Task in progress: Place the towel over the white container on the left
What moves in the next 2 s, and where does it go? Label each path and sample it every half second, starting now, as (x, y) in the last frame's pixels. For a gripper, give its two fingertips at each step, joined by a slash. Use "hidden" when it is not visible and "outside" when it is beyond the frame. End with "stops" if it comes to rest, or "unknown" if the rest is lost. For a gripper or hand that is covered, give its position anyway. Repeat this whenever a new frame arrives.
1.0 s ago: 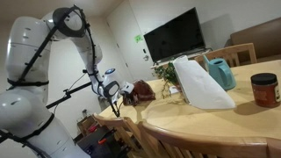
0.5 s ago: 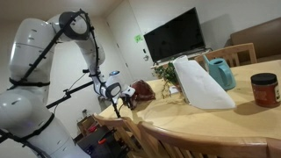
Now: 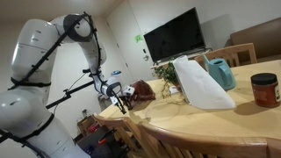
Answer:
gripper: (130, 109)/(130, 109) (132, 110)/(130, 107) (135, 109)/(131, 102) (136, 105)/(133, 98) (137, 103)/(134, 96)

